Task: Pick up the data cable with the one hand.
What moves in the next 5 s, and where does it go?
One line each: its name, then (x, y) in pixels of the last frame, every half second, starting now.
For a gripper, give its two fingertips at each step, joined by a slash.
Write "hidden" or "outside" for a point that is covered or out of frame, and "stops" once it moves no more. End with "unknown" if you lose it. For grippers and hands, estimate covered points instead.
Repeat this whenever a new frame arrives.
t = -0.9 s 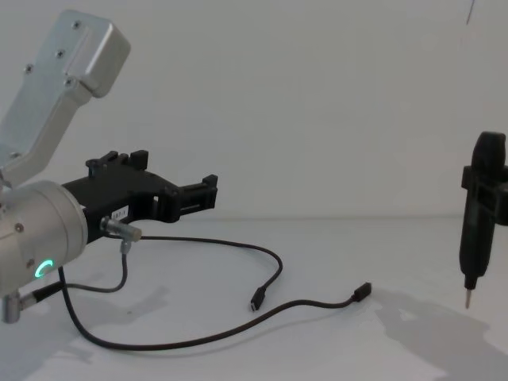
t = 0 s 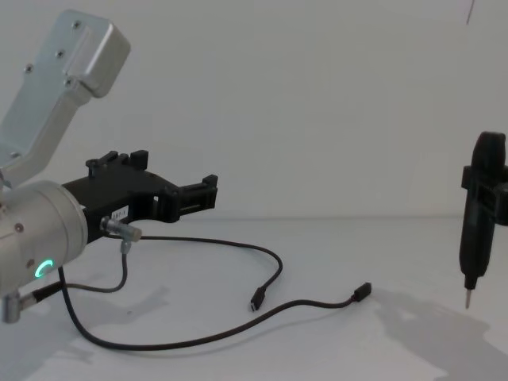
black data cable: (195, 298) (195, 298) (195, 298) (195, 298) (195, 298) (195, 298) (195, 298) (196, 297) (196, 288) (195, 280) (194, 277)
black test pen: (480, 214) (480, 214) (480, 214) (480, 214) (480, 214) (480, 214) (480, 214) (480, 200) (475, 159) (461, 128) (438, 135)
left gripper: (141, 160)/(212, 189) (162, 165)/(228, 195) (186, 176)/(247, 207) (221, 228)/(276, 264) (253, 272)/(305, 311) (273, 292)/(314, 325) (289, 306)/(307, 321) (296, 306)/(304, 312) (291, 287)/(298, 292) (284, 269)/(290, 273) (281, 263)/(287, 268)
right gripper: (468, 178)/(501, 204) (468, 178)/(501, 204) (468, 178)/(501, 204) (468, 178)/(501, 204) (468, 178)/(501, 204) (468, 178)/(501, 204) (468, 178)/(501, 204) (468, 163)/(500, 188) (465, 121)/(495, 139) (454, 89)/(480, 103) (433, 96)/(453, 106)

